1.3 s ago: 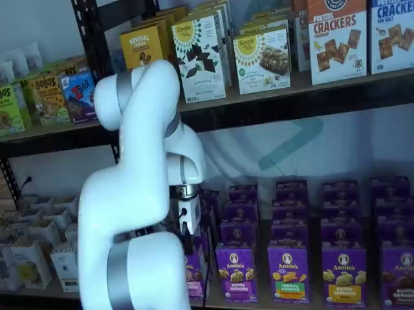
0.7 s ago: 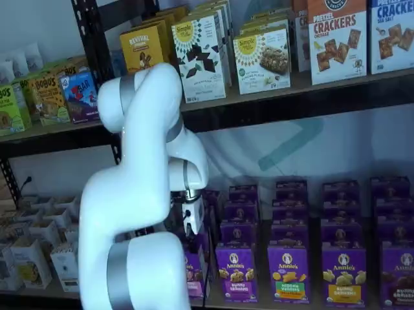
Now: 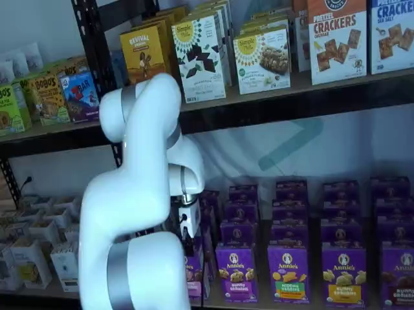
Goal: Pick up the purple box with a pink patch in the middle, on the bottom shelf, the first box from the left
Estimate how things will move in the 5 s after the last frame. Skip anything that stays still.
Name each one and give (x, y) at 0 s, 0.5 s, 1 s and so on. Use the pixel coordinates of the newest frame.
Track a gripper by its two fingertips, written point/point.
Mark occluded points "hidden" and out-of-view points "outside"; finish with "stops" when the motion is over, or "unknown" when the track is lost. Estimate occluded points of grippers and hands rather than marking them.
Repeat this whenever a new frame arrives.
gripper: (190, 253)/(197, 235) (189, 256)/(195, 238) (189, 258)/(196, 240) (189, 262)/(195, 244) (190, 265)/(196, 247) (189, 268)/(196, 250) (190, 267)/(195, 253) (190, 268)/(195, 254) (190, 267)/(193, 257) stops

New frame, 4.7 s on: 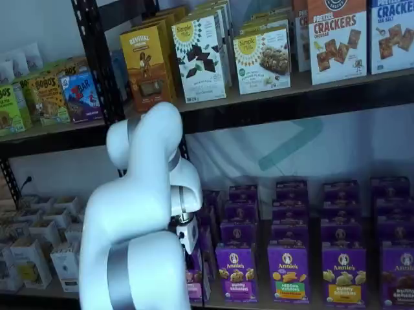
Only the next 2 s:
purple box with pink patch: (185, 274) (187, 273) (189, 271) (192, 264) (194, 258)
gripper: (191, 265)/(194, 258) (191, 264)/(194, 256) (192, 263)/(195, 255) (195, 254)/(197, 246) (197, 242)/(200, 234)

